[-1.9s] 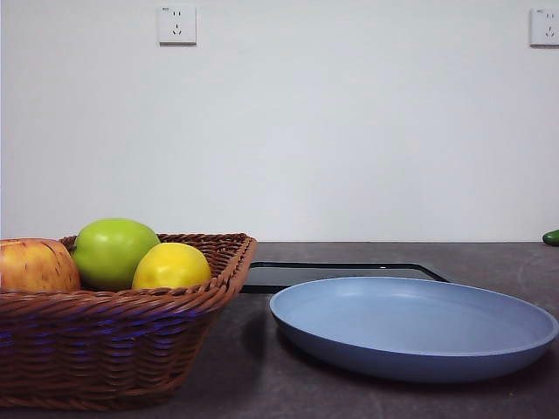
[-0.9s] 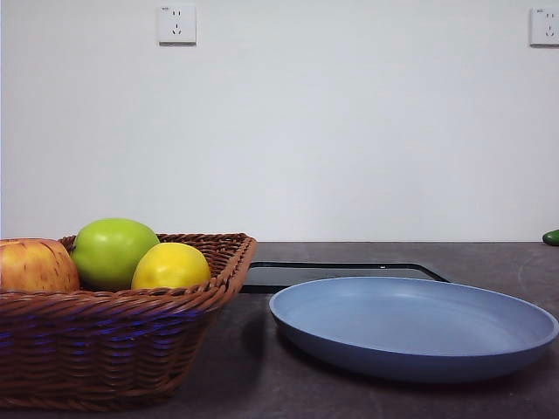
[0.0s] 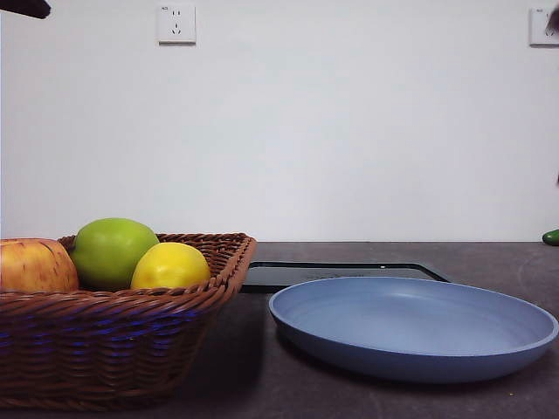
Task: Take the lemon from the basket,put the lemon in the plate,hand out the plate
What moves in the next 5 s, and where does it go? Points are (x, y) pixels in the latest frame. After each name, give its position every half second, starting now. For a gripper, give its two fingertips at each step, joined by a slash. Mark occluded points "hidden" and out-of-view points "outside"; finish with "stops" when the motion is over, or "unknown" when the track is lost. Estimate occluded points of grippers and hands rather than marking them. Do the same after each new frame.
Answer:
yellow lemon: (171, 277) (171, 277) (171, 277) (171, 277) (171, 277) (171, 277) (167, 276) (245, 118) (326, 110) (367, 174) (381, 194)
blue plate: (414, 329) (414, 329) (412, 322) (422, 270) (441, 193) (442, 190) (442, 190) (425, 207) (386, 209) (364, 211) (364, 219)
left gripper: (45, 16)/(50, 10) (49, 21)/(60, 4) (38, 37)/(63, 2) (43, 68)/(84, 18) (95, 151)/(154, 111) (136, 256)/(198, 235) (144, 278)/(200, 272) (224, 135)/(272, 98) (297, 126)/(356, 89) (322, 160)/(392, 129) (325, 144)/(397, 104)
right gripper: outside (497, 294)/(547, 316) (506, 294)/(531, 305) (527, 248)/(535, 253) (552, 173)/(557, 181) (553, 170)/(557, 178) (553, 170)/(557, 178) (532, 187)/(538, 193) (493, 189)/(499, 195) (473, 191)/(479, 195) (464, 202)/(469, 206)

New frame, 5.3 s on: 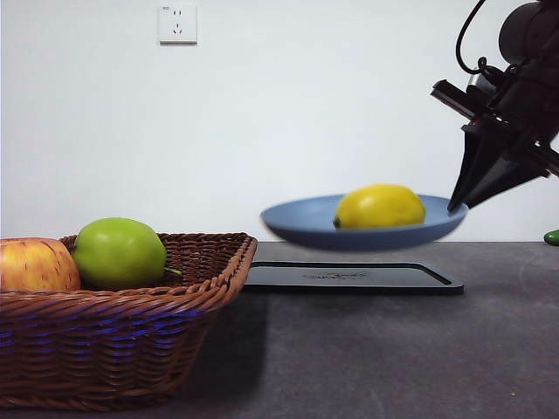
yellow lemon: (380, 211) (369, 234) (366, 253) stops
blue plate: (364, 222) (361, 245) (361, 264) stops
left gripper: outside outside outside (171, 10)/(176, 7) (127, 30)/(132, 25) (55, 41)/(58, 35) (40, 32)/(44, 23) outside outside outside outside
right gripper: (450, 210)/(455, 214) (434, 234)/(440, 238) (439, 229)/(458, 239) (456, 109)/(472, 116) outside (517, 76)/(521, 84) stops

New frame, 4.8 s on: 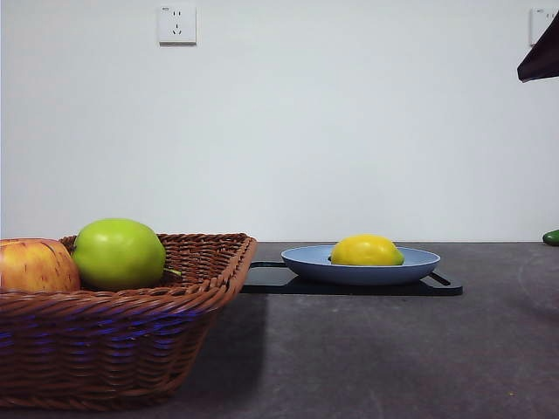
right gripper: (518, 73)/(521, 81) (519, 73)/(522, 81) (551, 60)/(555, 68) outside outside outside outside outside outside outside outside

